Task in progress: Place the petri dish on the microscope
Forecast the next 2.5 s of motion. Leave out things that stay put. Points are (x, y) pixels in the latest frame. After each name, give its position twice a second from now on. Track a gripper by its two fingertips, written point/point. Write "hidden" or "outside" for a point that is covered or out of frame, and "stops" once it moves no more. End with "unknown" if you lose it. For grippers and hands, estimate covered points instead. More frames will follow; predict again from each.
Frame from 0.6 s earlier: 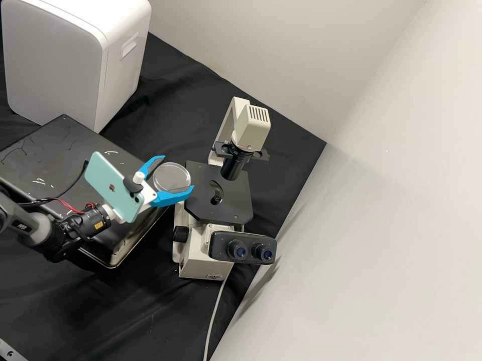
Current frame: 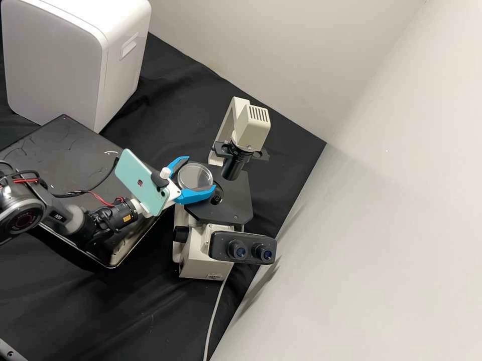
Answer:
clear round petri dish: (195, 178) (207, 183) (214, 184) (214, 184) (212, 186) (211, 189)
blue two-finger gripper: (189, 157)/(215, 186) (201, 161)/(226, 189) (209, 163)/(234, 192) (208, 163)/(234, 191) (204, 163)/(233, 194) (200, 162)/(233, 197)

